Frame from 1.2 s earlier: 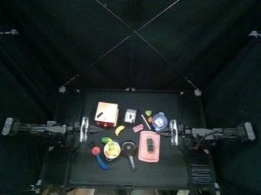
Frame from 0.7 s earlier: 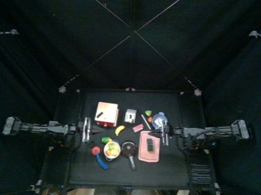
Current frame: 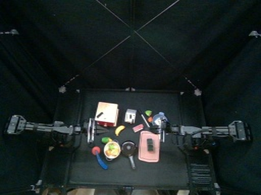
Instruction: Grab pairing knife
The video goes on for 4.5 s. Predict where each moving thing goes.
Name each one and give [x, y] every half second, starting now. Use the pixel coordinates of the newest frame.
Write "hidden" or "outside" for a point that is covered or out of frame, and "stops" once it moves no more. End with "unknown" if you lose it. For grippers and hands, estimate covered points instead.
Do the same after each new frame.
robot's left gripper: [104, 131] [110, 123] [117, 122] [123, 121] [125, 119] [125, 118] [127, 117] stops
robot's right gripper: [150, 129] [144, 128] [139, 127] [135, 124] [135, 123] [135, 123] stops

